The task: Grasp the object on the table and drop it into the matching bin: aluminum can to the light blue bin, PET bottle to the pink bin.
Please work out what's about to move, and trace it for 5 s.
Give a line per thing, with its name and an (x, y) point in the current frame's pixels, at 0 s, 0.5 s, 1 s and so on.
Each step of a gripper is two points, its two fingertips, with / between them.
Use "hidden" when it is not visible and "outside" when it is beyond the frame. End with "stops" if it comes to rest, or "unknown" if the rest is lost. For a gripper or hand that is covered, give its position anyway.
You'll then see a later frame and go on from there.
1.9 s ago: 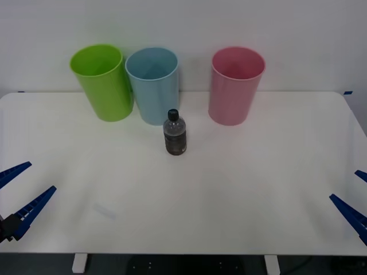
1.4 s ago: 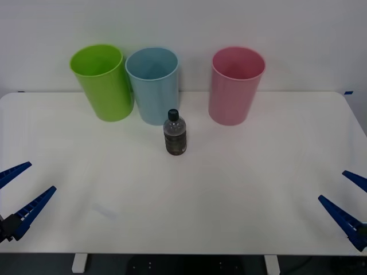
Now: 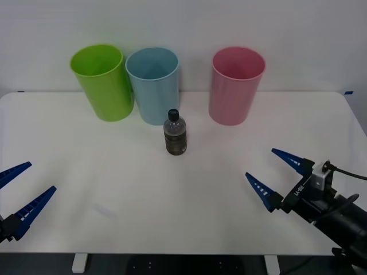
PET bottle with black cap: (175, 133) (175, 133) (175, 133) (175, 133) (175, 133) (175, 133) (175, 133) (176, 132) (177, 130) (188, 122) (205, 109)
robot's right gripper: (250, 173)/(273, 152) (228, 168)/(253, 146) (209, 161)/(234, 141) (192, 151)/(216, 134) (177, 148)/(201, 132) (166, 142)/(190, 127) (160, 139)/(185, 124) (167, 136)/(180, 128) (171, 132)/(175, 130) (181, 123)/(186, 121) (200, 113)/(205, 111)

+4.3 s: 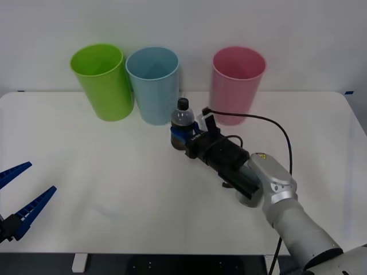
PET bottle with black cap: (182, 125) (201, 115) (214, 95) (228, 73) (241, 50) (256, 20) (258, 14) (258, 16) (248, 49) (234, 84) (233, 85)
robot's right gripper: (176, 127)/(180, 124) (194, 116)/(198, 114) (211, 105)/(216, 104) (222, 82)/(226, 81) (231, 52)/(235, 50) (247, 21)/(252, 19) (249, 13)/(254, 12) (249, 18)/(254, 17) (243, 18)/(261, 12) (238, 22)/(265, 13) (245, 32)/(271, 21)

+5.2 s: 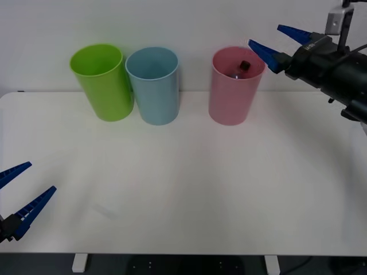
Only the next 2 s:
robot's right gripper: (252, 40)/(278, 28) (265, 77)/(288, 59) (284, 112)/(308, 89) (297, 146)/(321, 119) (304, 175)/(324, 144)

